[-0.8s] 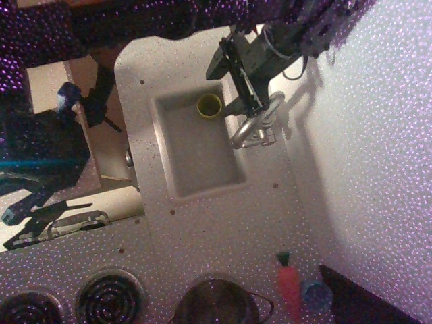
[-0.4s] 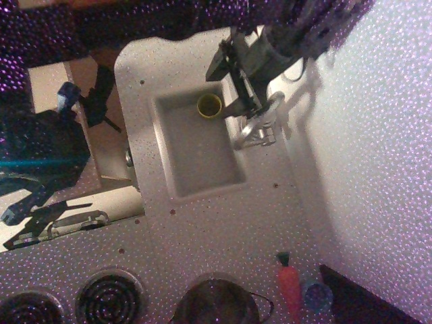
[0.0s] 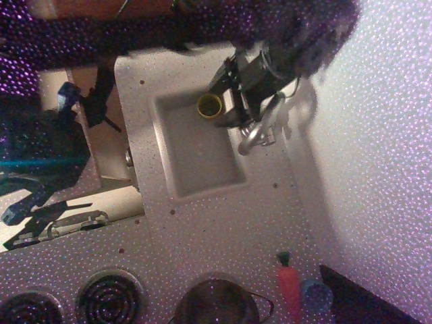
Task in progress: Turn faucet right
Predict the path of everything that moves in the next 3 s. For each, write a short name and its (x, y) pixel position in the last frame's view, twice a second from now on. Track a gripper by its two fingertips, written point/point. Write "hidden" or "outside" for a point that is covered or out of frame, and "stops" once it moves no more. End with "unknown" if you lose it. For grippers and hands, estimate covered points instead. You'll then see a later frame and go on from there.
black robot gripper: (208, 90)/(214, 124) (206, 96)/(213, 130) (205, 101)/(211, 135) (202, 136)/(203, 173) (198, 191)/(190, 232) (201, 184)/(193, 225) (204, 178)/(196, 218)

